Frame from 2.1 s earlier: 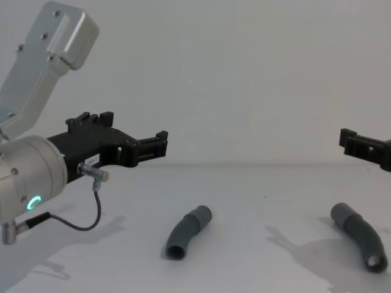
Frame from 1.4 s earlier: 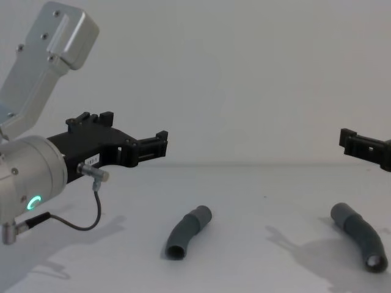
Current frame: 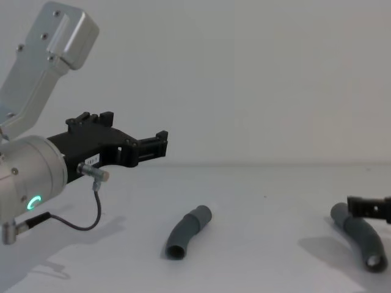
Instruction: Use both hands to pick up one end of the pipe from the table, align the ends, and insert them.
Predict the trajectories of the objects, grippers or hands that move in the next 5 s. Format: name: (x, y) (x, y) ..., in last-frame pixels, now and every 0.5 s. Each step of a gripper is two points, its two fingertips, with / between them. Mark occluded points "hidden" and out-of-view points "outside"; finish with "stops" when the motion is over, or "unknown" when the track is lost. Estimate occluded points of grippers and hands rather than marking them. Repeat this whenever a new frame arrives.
gray hose with open cuff: (361, 234) (361, 234) (362, 234) (359, 232) (362, 226) (359, 205) (351, 180) (343, 179) (342, 189) (347, 200) (350, 201)
robot's right gripper: (362, 201)/outside (364, 233)/outside (359, 239)/outside (365, 244)/(389, 237) (375, 238)/(388, 234) (372, 207)/(384, 202) (364, 187)/(374, 181) (360, 188)/(367, 179) (364, 201)/(366, 190) (372, 211)/(371, 198) (375, 211)/(373, 198)

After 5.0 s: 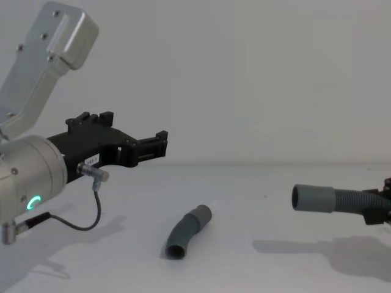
robot's left gripper: (121, 115)/(173, 136) (124, 112)/(175, 132) (159, 100)/(209, 120) (171, 126)/(222, 149) (174, 152)/(225, 178) (177, 176)/(229, 202) (173, 194)/(225, 218) (169, 201)/(222, 220) (173, 209)/(226, 225) (182, 213)/(222, 224) (190, 221)/(207, 225)

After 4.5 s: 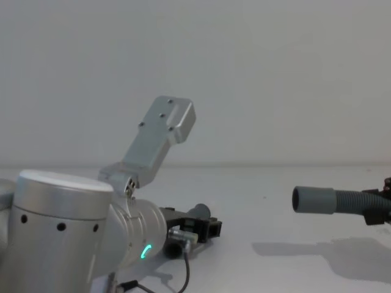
gray hose with white connector: (188, 228) (187, 228) (186, 227) (198, 187) (207, 151) (209, 129) (200, 124) (193, 138) (195, 150) (208, 167) (215, 177)
robot's left gripper: (182, 213)/(222, 224) (190, 221)/(207, 225) (191, 219)/(208, 223) (206, 175)/(222, 180) (220, 138)/(234, 145) (222, 118)/(233, 126) (215, 113)/(222, 123) (209, 128)/(211, 138) (212, 139)/(213, 150) (224, 156)/(226, 167) (231, 167)/(233, 178)

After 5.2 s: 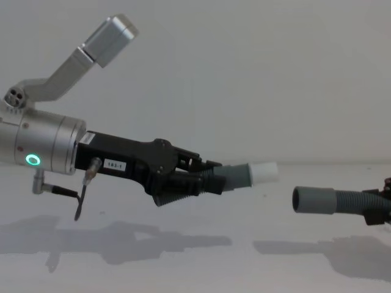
gray hose with white connector: (216, 181) (223, 188) (229, 194) (230, 195) (231, 197) (231, 198) (233, 198) (234, 199) (234, 201) (235, 203) (237, 205)
robot's left gripper: (231, 171)/(234, 182) (236, 181)/(238, 192) (246, 184)/(248, 195) (243, 183)/(245, 195) (243, 188)/(246, 199) (246, 186)/(250, 197) (249, 186)/(252, 197) (247, 189)/(250, 200) (247, 191)/(250, 202) (249, 193)/(252, 205) (250, 195)/(253, 206)

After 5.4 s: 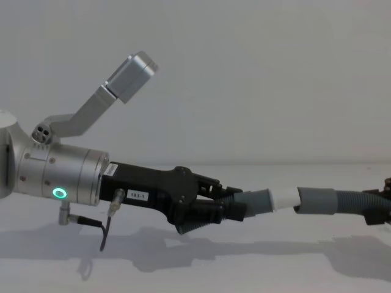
gray hose with white connector: (238, 206) (236, 208) (234, 211) (233, 211) (234, 209) (236, 206) (240, 208) (243, 212) (245, 216) stops
robot's left gripper: (253, 197)/(255, 209) (254, 199)/(257, 211) (251, 202)/(253, 213) (245, 204)/(248, 215) (247, 202)/(249, 213) (249, 197)/(252, 208) (254, 199)/(257, 210) (259, 203)/(262, 215) (262, 207)/(265, 219) (260, 208)/(262, 220) (254, 203)/(256, 214)

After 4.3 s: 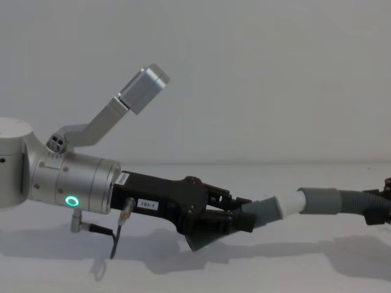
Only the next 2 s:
robot's left gripper: (263, 208)/(265, 220) (256, 205)/(258, 217) (256, 202)/(258, 213) (266, 205)/(267, 217) (266, 203)/(267, 215)

